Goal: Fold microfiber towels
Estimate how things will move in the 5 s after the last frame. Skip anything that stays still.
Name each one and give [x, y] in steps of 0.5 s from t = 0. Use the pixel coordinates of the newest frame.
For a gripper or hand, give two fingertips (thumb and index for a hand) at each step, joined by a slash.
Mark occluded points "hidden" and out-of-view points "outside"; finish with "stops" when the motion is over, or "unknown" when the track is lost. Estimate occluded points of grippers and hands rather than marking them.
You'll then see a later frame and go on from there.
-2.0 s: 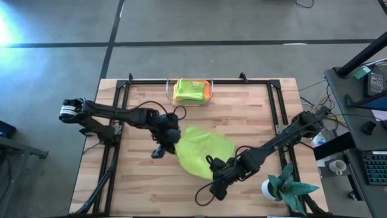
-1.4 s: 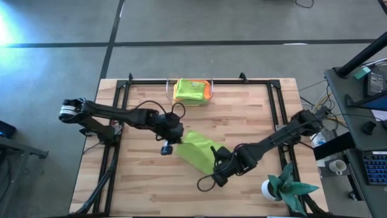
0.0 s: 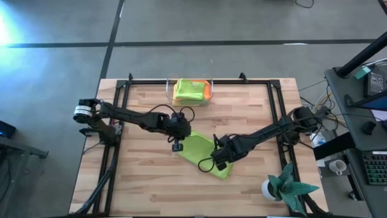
lime green microfiber towel: [204, 154] [204, 154] [204, 154] [204, 154] [200, 142] [199, 142] [198, 142] [193, 143] [188, 144] [178, 142] [177, 142]
robot's left gripper: [188, 135]/[188, 135] [188, 133]/[188, 137] [185, 143]/[185, 147] [182, 148]/[182, 152] [176, 131]/[176, 135] [181, 132]/[182, 137] [192, 144]/[192, 149] [190, 147]/[190, 151] [174, 147]/[172, 151] [170, 140]/[168, 144] [163, 137]/[162, 141]

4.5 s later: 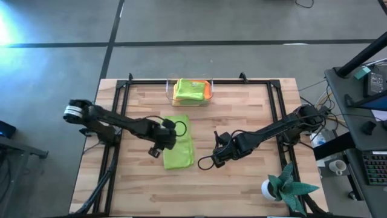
robot's left gripper: [170, 140]/[168, 144] [163, 137]/[162, 141] [156, 148]/[155, 153] [161, 158]/[160, 163] [163, 166]/[162, 171] [166, 164]/[165, 169] [167, 164]/[166, 169] [166, 166]/[165, 171] [166, 167]/[165, 172] [167, 165]/[166, 170] [168, 164]/[168, 169]
robot's right gripper: [224, 154]/[226, 152] [222, 154]/[224, 152] [209, 156]/[210, 152] [197, 159]/[196, 153] [189, 162]/[187, 156] [187, 168]/[185, 162] stops

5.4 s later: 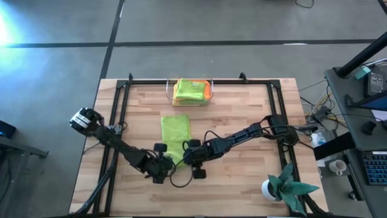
lime green microfiber towel: [177, 142] [178, 145] [178, 150] [177, 148] [176, 146] [177, 143] [178, 141] [179, 139] [180, 138] [184, 138] [184, 138]
robot's left gripper: [169, 163]/[169, 163] [171, 168]/[171, 168] [167, 170]/[167, 170] [162, 149]/[162, 149] [163, 141]/[163, 141] [163, 137]/[163, 137] [163, 134]/[164, 136] [163, 137]/[164, 141] [163, 137]/[164, 141] [170, 139]/[170, 144] [173, 140]/[173, 144]
robot's right gripper: [189, 163]/[189, 163] [192, 163]/[192, 163] [194, 165]/[194, 165] [187, 145]/[187, 145] [188, 139]/[188, 139] [189, 134]/[189, 134] [190, 131]/[190, 131] [191, 130]/[191, 129] [196, 129]/[198, 125] [214, 139]/[215, 135] [222, 144]/[222, 140]

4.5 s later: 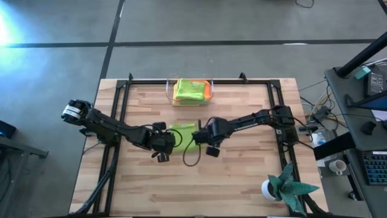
lime green microfiber towel: [184, 138] [184, 138] [184, 138] [184, 138] [184, 138] [184, 138] [184, 138] [184, 138] [185, 138] [185, 136] [183, 130]
robot's left gripper: [170, 139]/[170, 144] [173, 140]/[173, 144] [175, 141]/[175, 145] [174, 141]/[174, 145] [177, 145]/[176, 149] [176, 147]/[176, 151] [176, 149]/[176, 153] [176, 150]/[176, 154] [178, 149]/[178, 150] [181, 144]/[181, 144] [182, 133]/[182, 133]
robot's right gripper: [214, 139]/[215, 135] [222, 144]/[222, 140] [208, 148]/[209, 143] [195, 151]/[195, 144] [194, 150]/[193, 144] [194, 149]/[194, 143] [194, 150]/[194, 144] [194, 152]/[194, 145] [195, 150]/[195, 149] [196, 146]/[196, 146] [193, 137]/[193, 136]

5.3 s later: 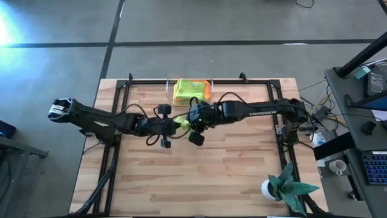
lime green microfiber towel: [183, 122] [183, 100] [186, 87] [188, 79] [188, 73] [188, 67] [189, 73] [190, 78] [190, 82] [190, 85] [191, 87]
hand on the left: outside outside outside outside outside [155, 209]/[157, 196] [154, 210]/[155, 198] [156, 215]/[157, 206] outside outside outside
hand on the right: outside outside outside [220, 217]/[219, 213] [220, 211]/[218, 204] [220, 200]/[216, 189] [221, 200]/[216, 188] [222, 209]/[217, 199] [222, 215]/[217, 207] [222, 217]/[218, 210] [222, 217]/[218, 212]
robot's left gripper: [181, 125]/[181, 125] [181, 104]/[181, 104] [181, 84]/[181, 84] [187, 75]/[187, 75] [187, 67]/[187, 67] [183, 58]/[183, 58] [182, 65]/[182, 65] [184, 76]/[184, 76] [182, 82]/[182, 82] [181, 91]/[181, 91] [181, 94]/[181, 94]
robot's right gripper: [190, 127]/[190, 127] [189, 104]/[189, 104] [194, 84]/[194, 84] [196, 78]/[196, 78] [195, 69]/[195, 69] [194, 58]/[194, 58] [199, 68]/[199, 68] [201, 81]/[201, 81] [201, 88]/[201, 88] [201, 92]/[201, 92] [202, 94]/[202, 94]

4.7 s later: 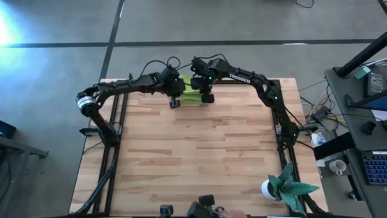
robot's left gripper: [181, 92]/[181, 92] [180, 94]/[180, 95] [180, 90]/[181, 95] [176, 83]/[178, 88] [168, 96]/[170, 100] [161, 112]/[161, 113] [156, 121]/[156, 121] [155, 126]/[155, 126] [152, 125]/[152, 125] [155, 124]/[155, 124] [156, 124]/[156, 124]
robot's right gripper: [202, 93]/[202, 93] [202, 94]/[202, 94] [202, 95]/[202, 92] [204, 94]/[204, 89] [202, 103]/[202, 99] [193, 109]/[194, 105] [186, 120]/[186, 116] [185, 119]/[185, 117] [189, 108]/[190, 106] [203, 102]/[203, 100] [225, 111]/[225, 108]

